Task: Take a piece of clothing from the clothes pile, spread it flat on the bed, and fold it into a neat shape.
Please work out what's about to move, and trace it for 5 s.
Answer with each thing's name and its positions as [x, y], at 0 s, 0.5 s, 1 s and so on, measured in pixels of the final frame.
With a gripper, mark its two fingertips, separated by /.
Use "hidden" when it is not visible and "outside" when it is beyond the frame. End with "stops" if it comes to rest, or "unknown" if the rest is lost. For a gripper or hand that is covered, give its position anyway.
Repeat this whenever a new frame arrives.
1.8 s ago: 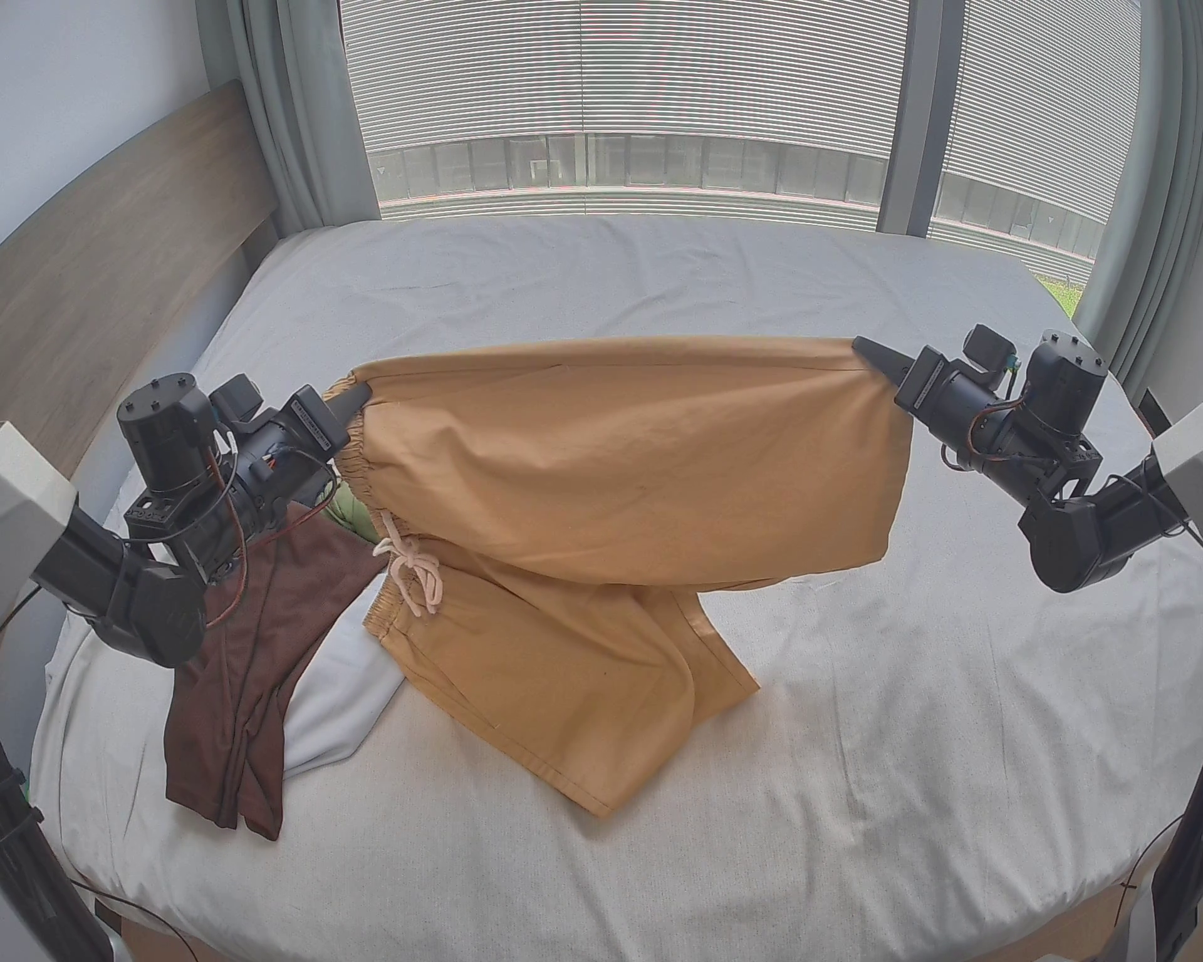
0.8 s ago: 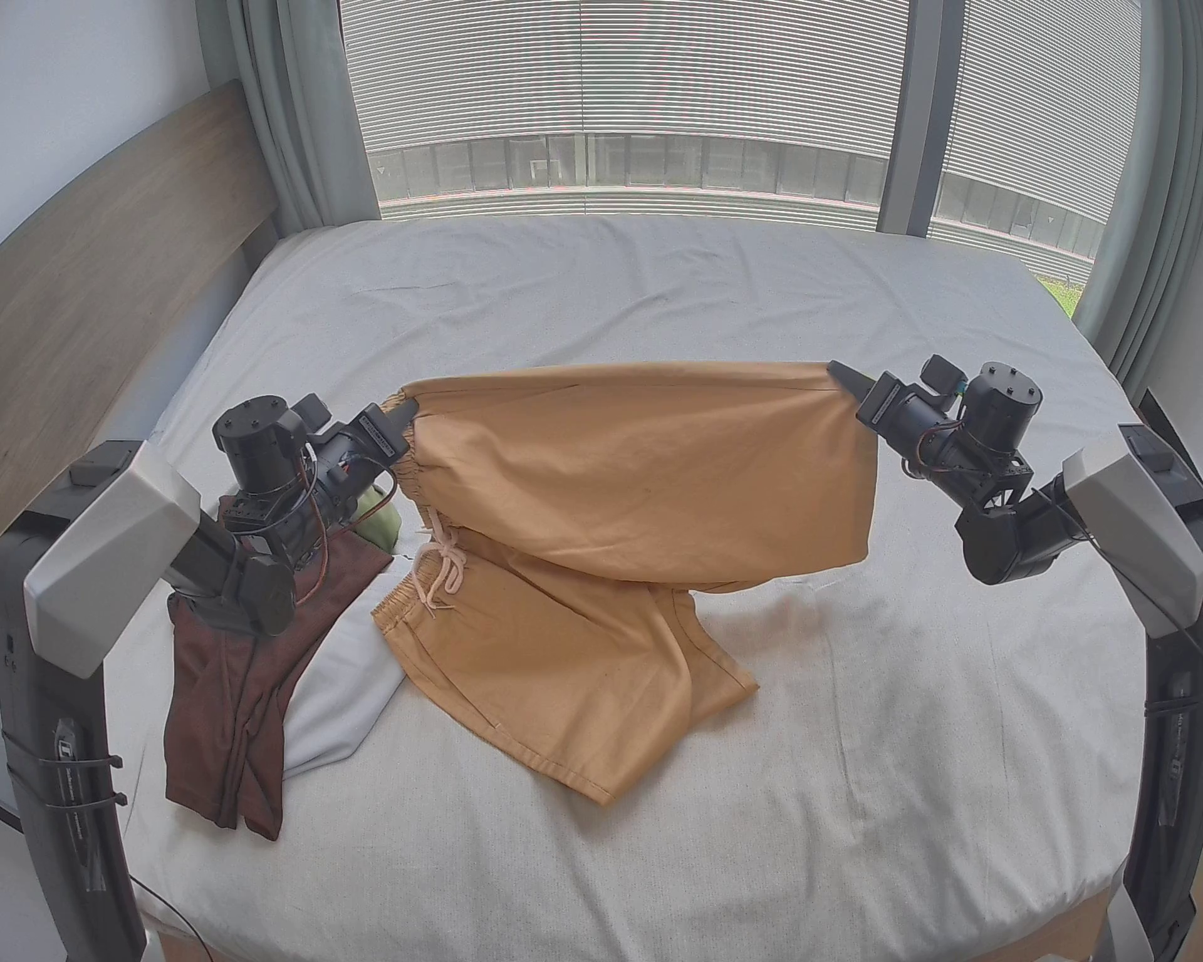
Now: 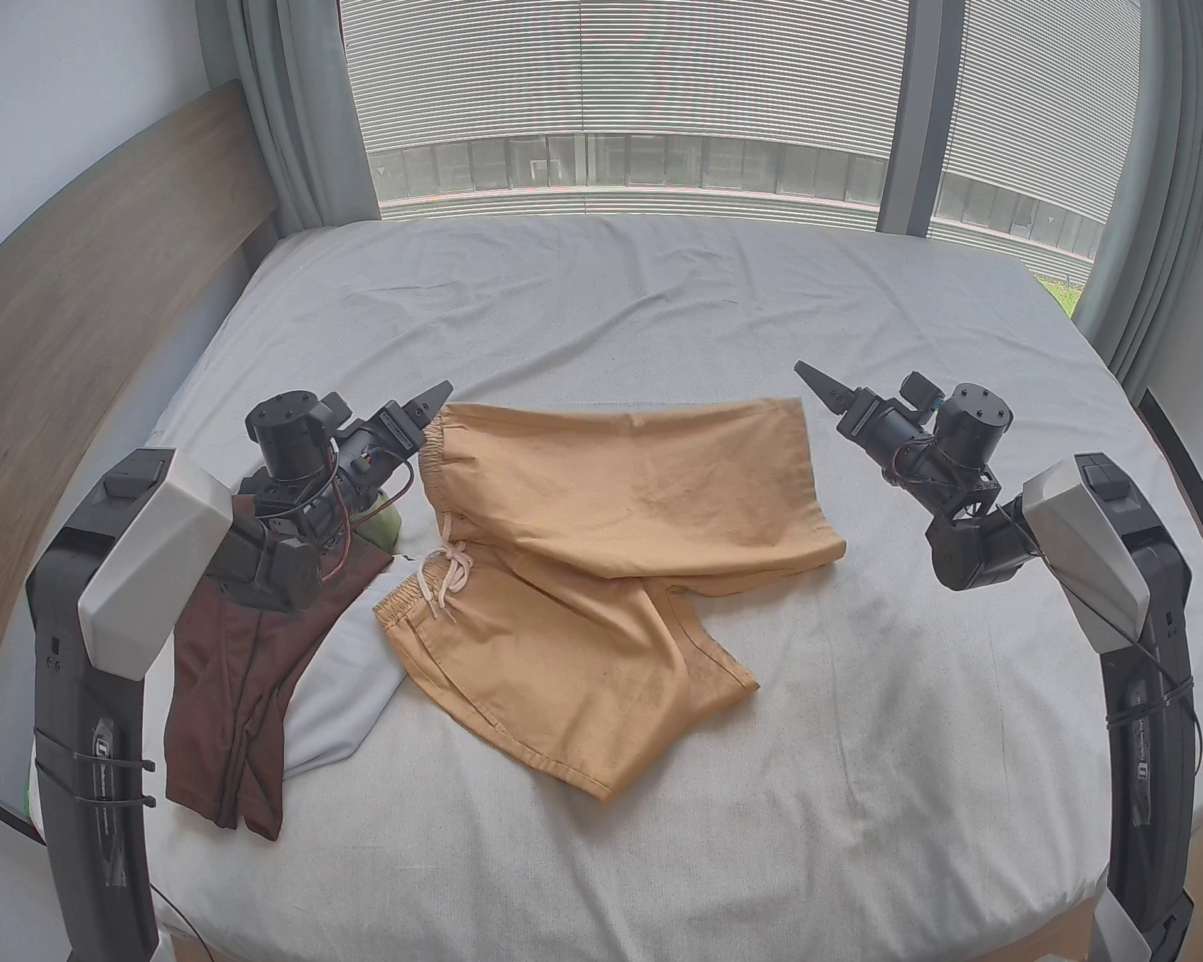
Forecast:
robot's left gripper: [401, 422]/[444, 388] [384, 434]/[435, 390] [370, 509]/[421, 468] [345, 520]/[393, 482] stops
robot's right gripper: [803, 362]/[839, 385] [801, 413]/[842, 435] [790, 547]/[841, 540] [753, 662]/[803, 630] [722, 692]/[772, 656] [723, 691]/[740, 679] [726, 702]/[729, 700] [746, 678]/[749, 676] [783, 627]/[785, 626] [718, 545]/[719, 544] [688, 489]/[689, 489]

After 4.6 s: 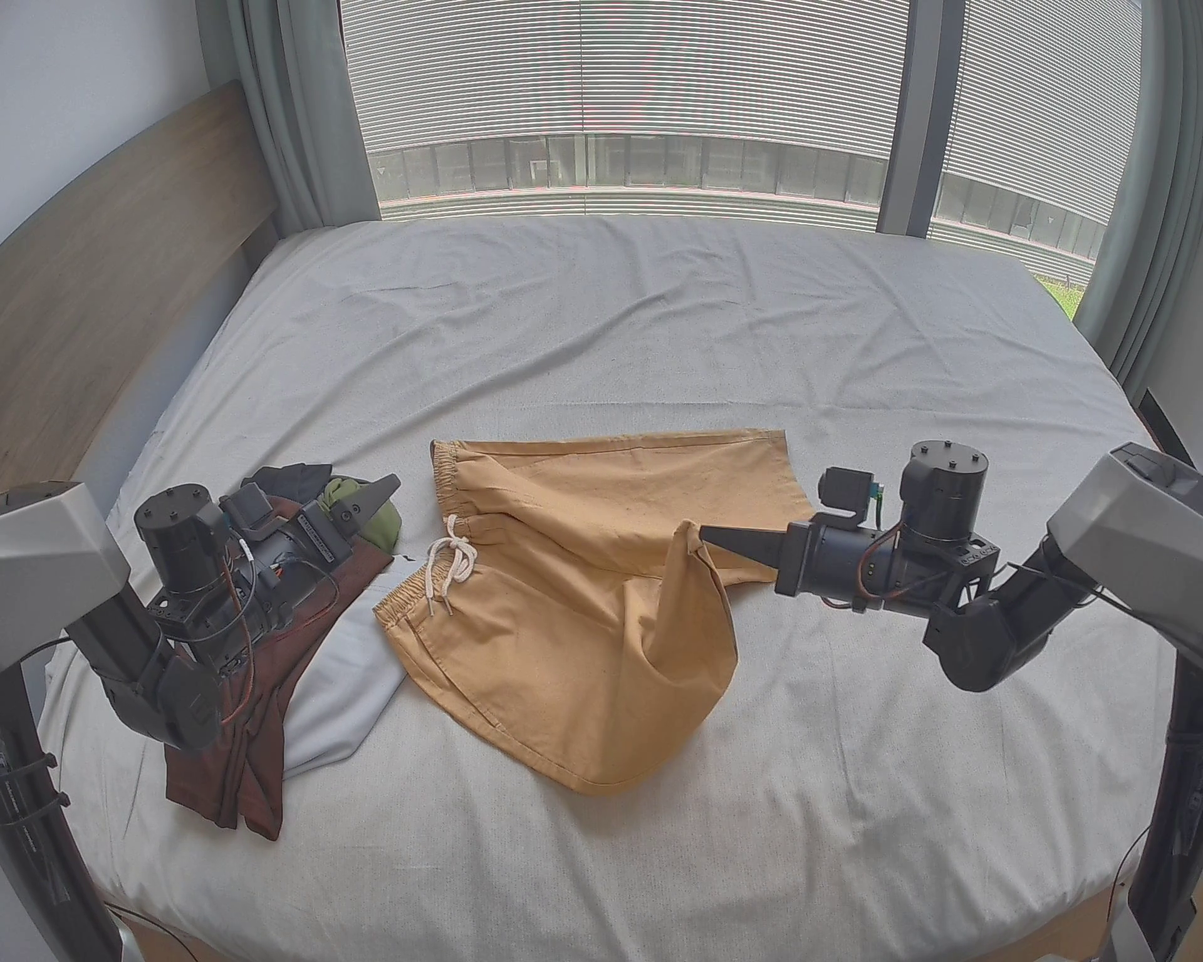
robot's right gripper: [706, 528]/[707, 528] [686, 484]/[687, 484] [688, 501]/[690, 501] [679, 523]/[691, 525] [689, 585]/[737, 586] [686, 631]/[734, 627] [659, 655]/[707, 647] [678, 654]/[682, 654] [700, 655]/[702, 655] [761, 646]/[762, 646] [819, 630]/[821, 630]

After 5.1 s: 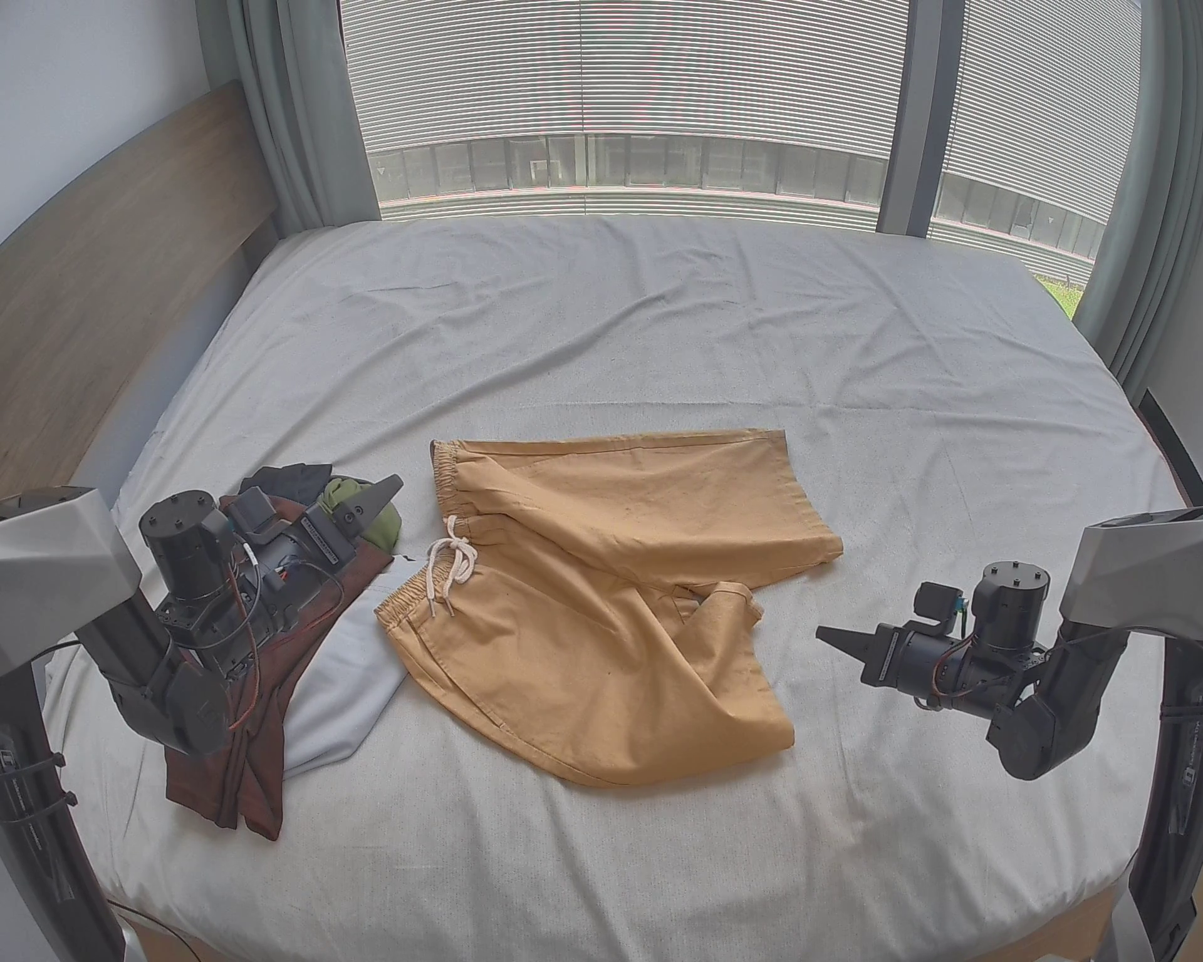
robot's right gripper: [821, 627]/[823, 627] [787, 647]/[800, 648] [731, 670]/[778, 674] [743, 679]/[745, 679] [793, 642]/[795, 642] [832, 618]/[834, 619] [833, 589]/[835, 590] [822, 645]/[826, 646] [803, 600]/[839, 628] [776, 570]/[811, 604] [795, 517]/[825, 557]

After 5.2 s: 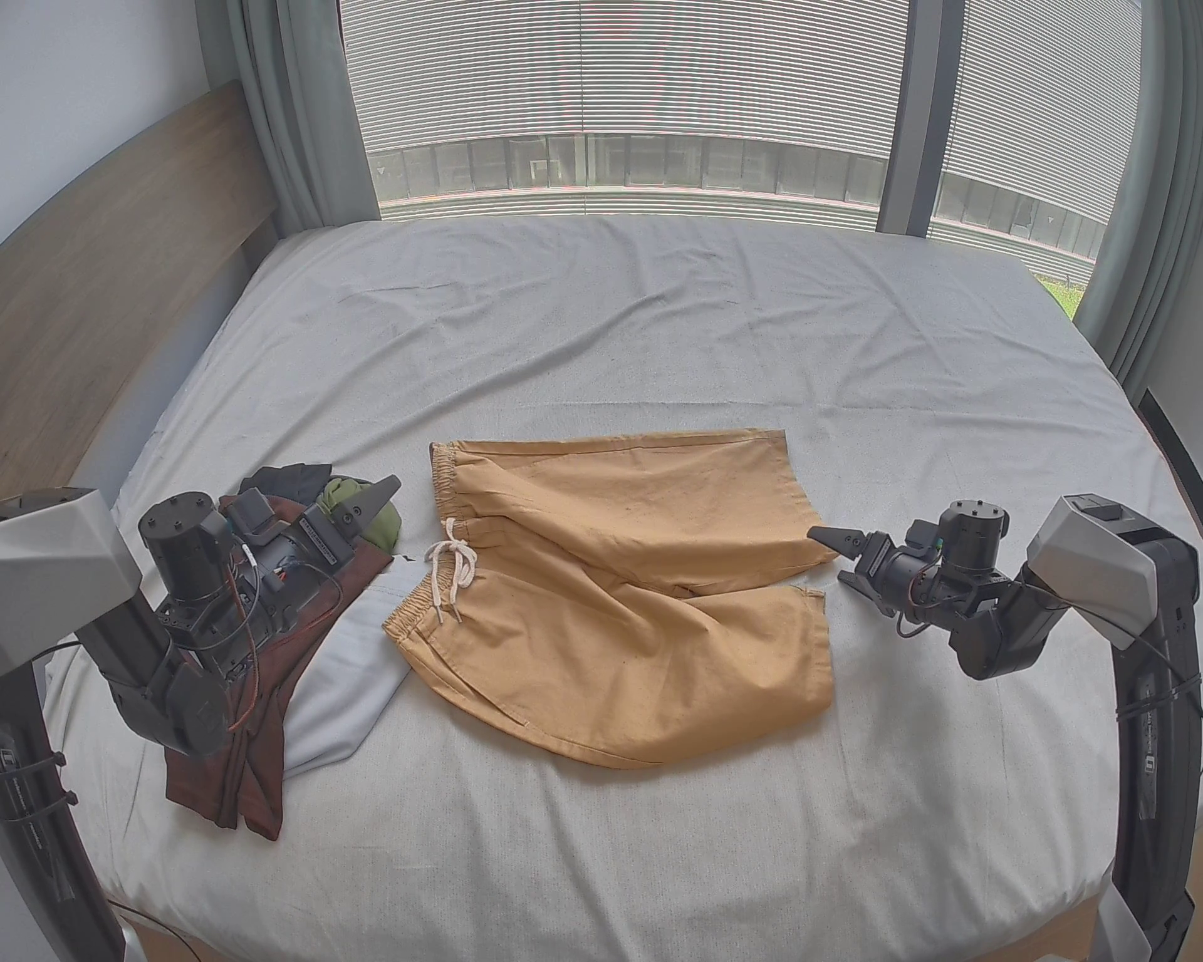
robot's left gripper: [348, 520]/[394, 482] [348, 518]/[393, 479] [345, 516]/[390, 477] [345, 515]/[390, 476] [344, 514]/[390, 475] [345, 514]/[390, 475] [346, 514]/[391, 475] [345, 514]/[390, 475] [346, 514]/[391, 475] [345, 514]/[390, 475] [340, 564]/[389, 528]
robot's right gripper: [811, 528]/[841, 568] [800, 632]/[843, 651] [751, 673]/[799, 684] [734, 710]/[780, 716] [745, 692]/[788, 706] [743, 708]/[788, 710] [728, 744]/[775, 740] [730, 783]/[778, 775] [738, 800]/[787, 791] [759, 797]/[775, 794] [779, 800]/[781, 800]

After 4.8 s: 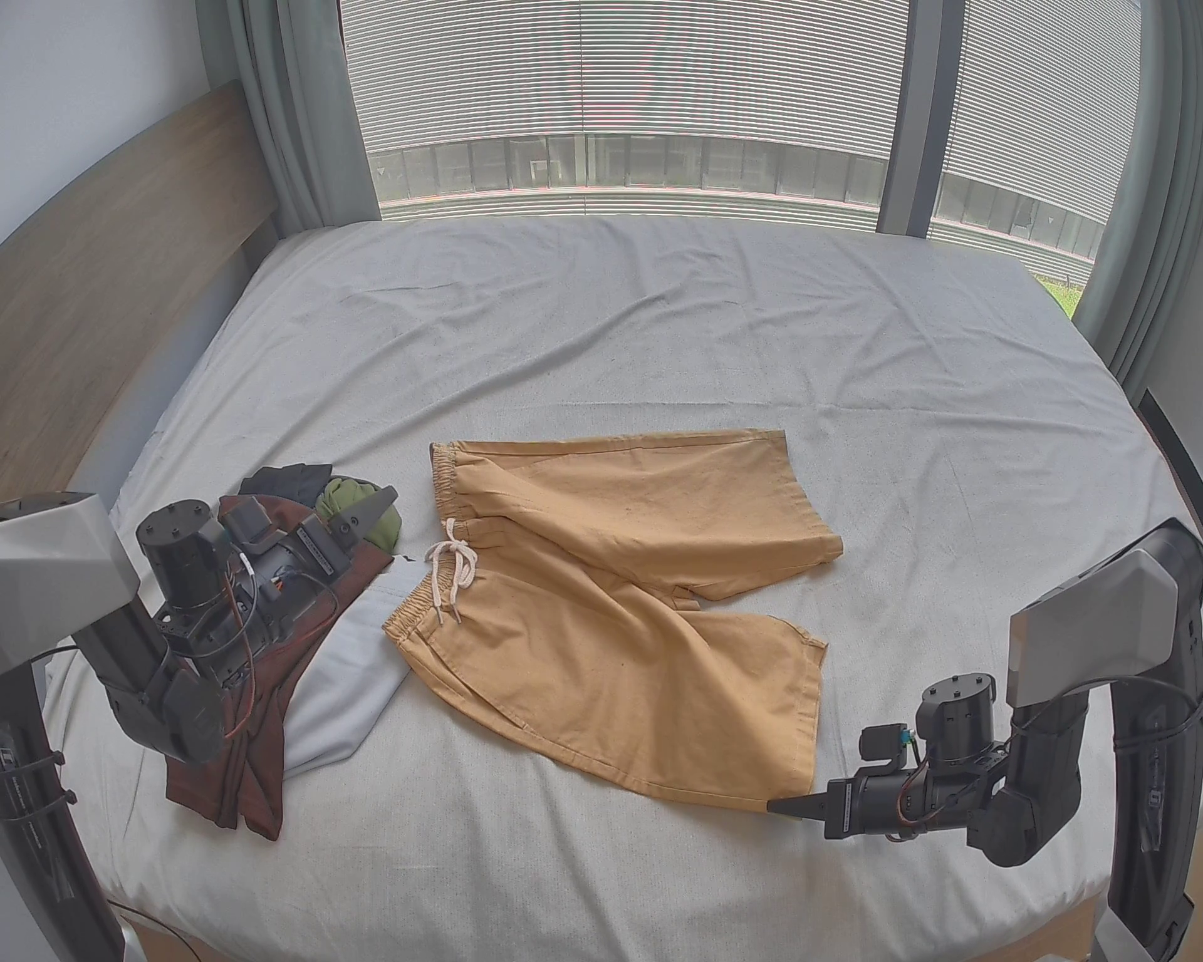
tan drawstring shorts: [628, 609] [628, 609] [628, 609] [629, 609] [630, 619] [632, 637] stops
robot's left gripper: [344, 528]/[389, 490] [345, 615]/[395, 581] [368, 638]/[418, 604] [391, 631]/[434, 602] [408, 641]/[412, 638] [393, 695]/[398, 692] [391, 704]/[396, 702] [360, 697]/[416, 674] [354, 686]/[409, 663] stops
robot's right gripper: [771, 800]/[773, 800] [783, 794]/[786, 794] [788, 793]/[790, 793] [790, 793]/[793, 792] [808, 798]/[810, 798] [818, 817]/[821, 817] [822, 825]/[825, 824] [821, 786]/[867, 781] [838, 679]/[881, 682] [809, 654]/[853, 659] [830, 654]/[833, 655]

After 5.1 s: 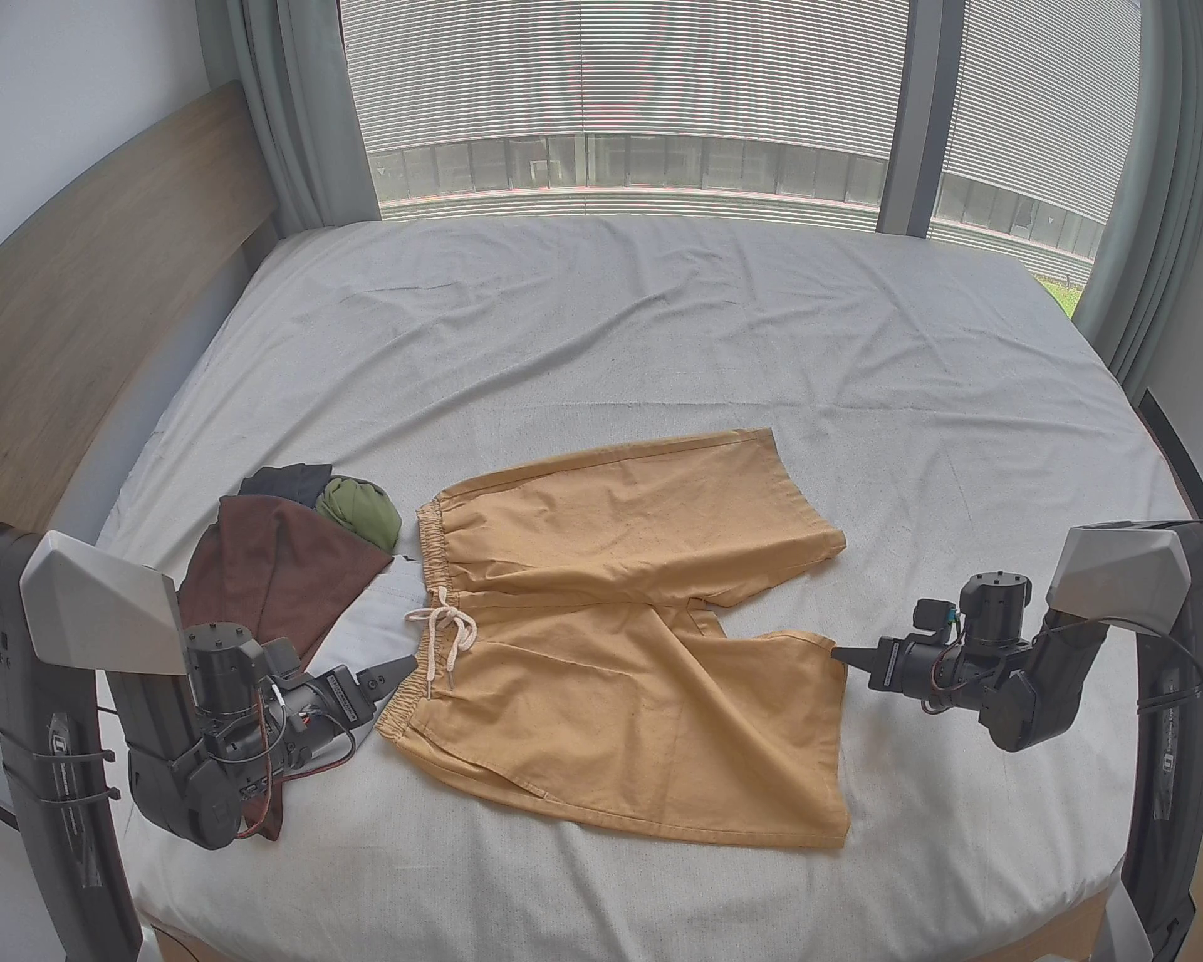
robot's left gripper: [358, 686]/[413, 660] [361, 689]/[416, 664] [364, 695]/[419, 671] [365, 702]/[420, 678] [365, 717]/[421, 693] [382, 733]/[438, 711] [409, 728]/[414, 726] [409, 729]/[414, 727] [410, 729]/[415, 727] [411, 729]/[415, 727] [402, 743]/[407, 741]
robot's right gripper: [835, 648]/[838, 648] [855, 599]/[857, 600] [855, 567]/[857, 568] [838, 557]/[884, 574] [857, 627]/[908, 636] [856, 650]/[906, 650] [849, 684]/[900, 681] [810, 755]/[865, 747] [800, 766]/[856, 759] [829, 769]/[833, 769] [853, 767]/[856, 767]

